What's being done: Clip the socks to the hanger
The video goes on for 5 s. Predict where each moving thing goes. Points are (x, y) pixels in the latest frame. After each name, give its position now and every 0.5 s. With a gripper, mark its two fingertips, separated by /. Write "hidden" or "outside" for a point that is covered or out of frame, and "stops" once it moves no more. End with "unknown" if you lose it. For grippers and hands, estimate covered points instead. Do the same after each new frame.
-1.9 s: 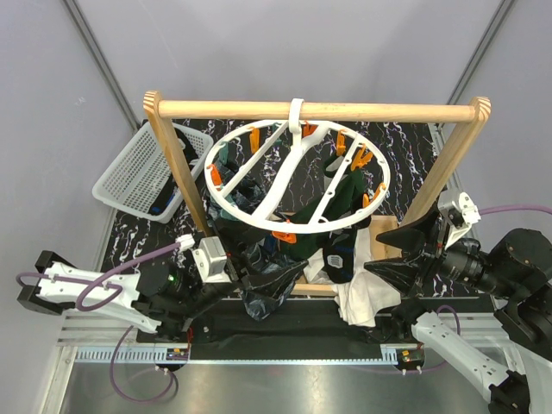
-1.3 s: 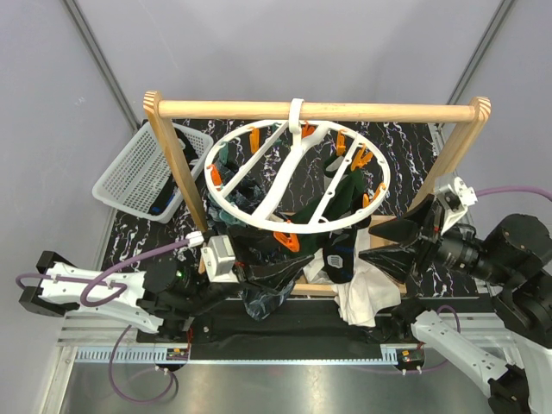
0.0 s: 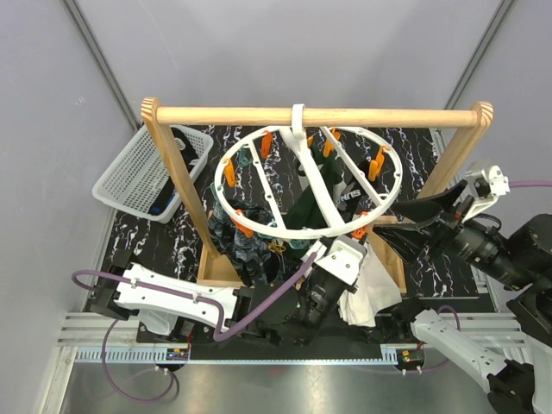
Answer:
white round clip hanger: (308, 181) (310, 181) (312, 183) (314, 185) (315, 184) (311, 177) (308, 173) (307, 168) (303, 168) stops
orange clip: (360, 228) (360, 226) (367, 226) (373, 226) (377, 225) (373, 231) (372, 228) (371, 228) (369, 228) stops
robot's left gripper: (359, 231)/(365, 235) (360, 229)/(366, 233) (366, 231)/(372, 235) (372, 232)/(378, 236) (376, 231)/(382, 235) (348, 243)/(387, 273) (316, 245)/(341, 285) (272, 206)/(295, 253) (222, 171)/(257, 207) (147, 49)/(211, 66) (42, 31)/(99, 14)
robot's right gripper: (373, 222)/(391, 202) (364, 240)/(376, 209) (374, 236)/(387, 204) (366, 237)/(377, 206) (364, 232)/(370, 212) (368, 213)/(368, 213) (366, 212)/(367, 212) (365, 212)/(366, 212) (364, 214)/(364, 213) (358, 215)/(359, 215) (360, 217)/(360, 216)

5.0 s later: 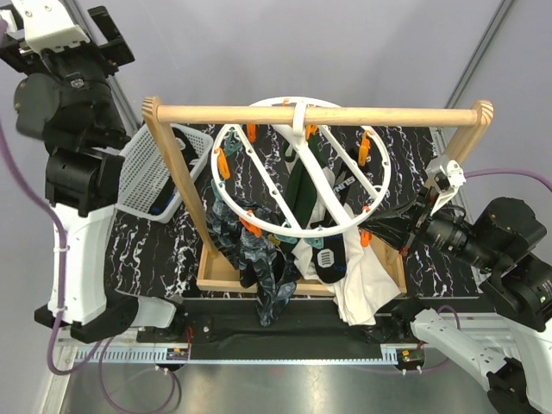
black sock with blue patches: (173, 173) (173, 173) (173, 173) (173, 172) (168, 171) (163, 167) (176, 160) (191, 162) (175, 176) (172, 180) (172, 180)
orange clip: (366, 231) (365, 233) (363, 235) (361, 235) (363, 235) (365, 237) (366, 241) (368, 245) (369, 246) (368, 246) (365, 245)
wooden rack: (310, 194) (310, 196) (310, 197) (310, 197) (310, 197) (310, 198) (312, 200) (320, 202) stops
robot's left gripper: (42, 31)/(99, 14) (83, 139)/(110, 115) (154, 179)/(172, 165) (163, 188)/(182, 177) (168, 186)/(169, 185) (152, 152)/(152, 152) (161, 163)/(161, 163) (174, 174)/(175, 174) (151, 177)/(176, 173) (156, 184)/(168, 161) (167, 201)/(163, 179)
robot's right gripper: (360, 217)/(360, 216) (360, 219)/(360, 219) (357, 221)/(357, 220) (355, 220)/(355, 220) (357, 221)/(357, 221) (359, 223)/(359, 222) (360, 226)/(361, 225) (363, 232)/(363, 231) (363, 232)/(364, 231) (362, 232)/(362, 231) (359, 231)/(359, 230)

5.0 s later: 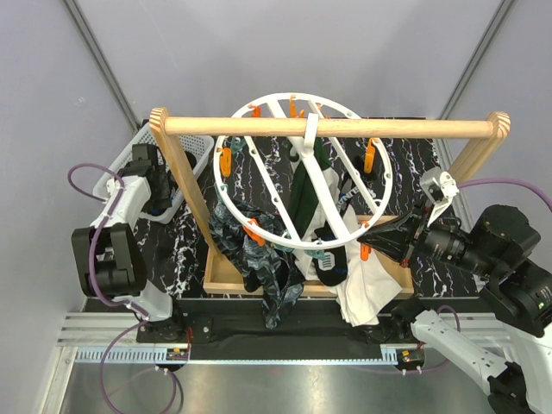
black sock with blue patches: (172, 180) (172, 180) (172, 180) (172, 180) (172, 180) (172, 180) (171, 174) (171, 159) (169, 160) (166, 167) (165, 173)
robot's left gripper: (167, 201)/(163, 179) (169, 201)/(162, 181) (166, 203)/(165, 201) (155, 173)/(155, 172) (170, 195)/(166, 173) (174, 204)/(169, 189) (166, 194)/(166, 194) (159, 161)/(159, 161) (164, 140)/(164, 140) (161, 169)/(165, 166) (154, 178)/(166, 163)

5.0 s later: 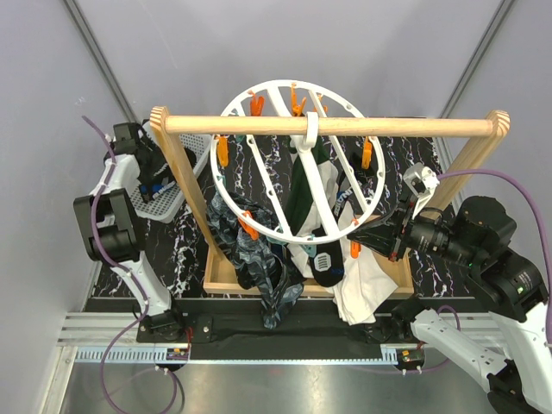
black sock with blue patches: (165, 173) (165, 175) (165, 177) (159, 164) (149, 178) (168, 186) (198, 228) (222, 254) (235, 266) (269, 273) (302, 276)
white round clip hanger: (298, 162) (298, 162) (298, 162) (298, 162) (298, 162) (298, 162) (297, 153) (297, 146) (298, 143) (297, 139) (301, 142)
orange clip: (355, 242) (355, 242) (355, 242) (354, 242) (354, 242) (354, 242) (352, 236) (350, 230) stops
robot's left gripper: (154, 177)/(167, 163) (152, 192)/(156, 172) (158, 201)/(159, 198) (145, 165)/(145, 165) (120, 143)/(120, 143) (161, 174)/(161, 174) (207, 218)/(207, 218) (223, 254)/(223, 254) (239, 257)/(239, 257) (279, 274)/(279, 274) (320, 278)/(320, 278)
robot's right gripper: (349, 230)/(349, 229) (350, 230)/(350, 230) (348, 229)/(349, 229) (348, 229)/(349, 229) (348, 229)/(349, 229) (349, 229)/(349, 229) (347, 226)/(348, 225) (344, 218)/(344, 217) stops

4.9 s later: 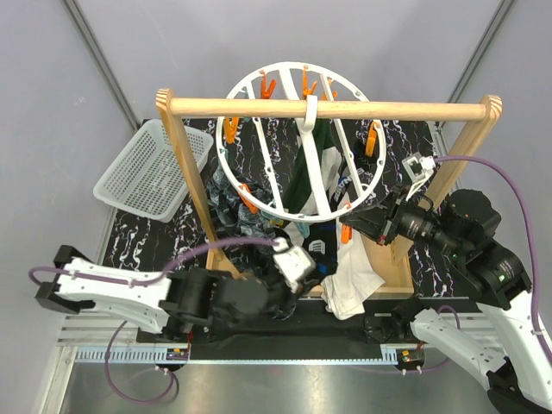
black sock with blue patches: (298, 278) (334, 267) (334, 265) (335, 263) (333, 263) (332, 264) (324, 267) (323, 266) (328, 263) stops
white round clip hanger: (301, 141) (303, 148) (302, 149) (302, 149) (302, 149) (302, 150) (303, 153) (304, 155) (303, 154) (304, 154) (308, 161)
robot's left gripper: (317, 277)/(317, 277) (341, 269)/(341, 269) (339, 265)/(339, 265) (339, 255)/(339, 255) (335, 241)/(335, 241) (334, 243)/(334, 243) (320, 252)/(320, 252) (333, 247)/(333, 247) (332, 246)/(332, 246) (333, 247)/(333, 247) (330, 244)/(337, 248)
robot's right gripper: (342, 214)/(342, 214) (347, 217)/(347, 217) (345, 218)/(346, 218) (344, 219)/(344, 219) (344, 219)/(344, 219) (344, 219)/(344, 219) (349, 219)/(349, 219) (349, 219)/(349, 219) (347, 218)/(348, 218) (346, 220)/(348, 217) (342, 225)/(351, 213)

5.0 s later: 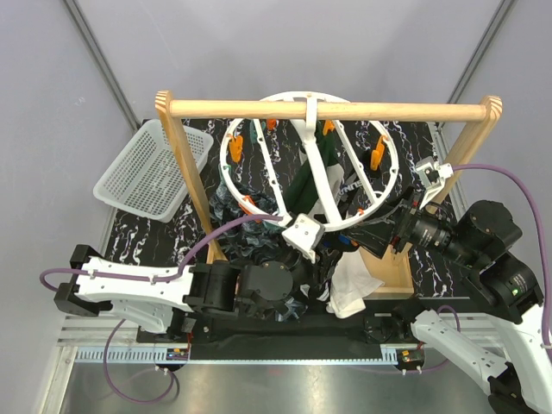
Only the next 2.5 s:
black sock with blue patches: (330, 263) (326, 271) (312, 274) (309, 275) stops
white round clip hanger: (309, 161) (310, 166) (313, 169) (308, 174) stops
orange clip: (356, 229) (360, 228) (338, 241) (335, 243) stops
robot's left gripper: (328, 243)/(338, 249) (310, 241)/(338, 270) (288, 247)/(303, 286) (260, 241)/(278, 275) (249, 268)/(255, 295) (262, 281)/(265, 306)
robot's right gripper: (341, 226)/(352, 213) (350, 234)/(366, 219) (378, 260)/(396, 244) (392, 268)/(411, 258) (338, 269)/(353, 264) (326, 258)/(339, 258)

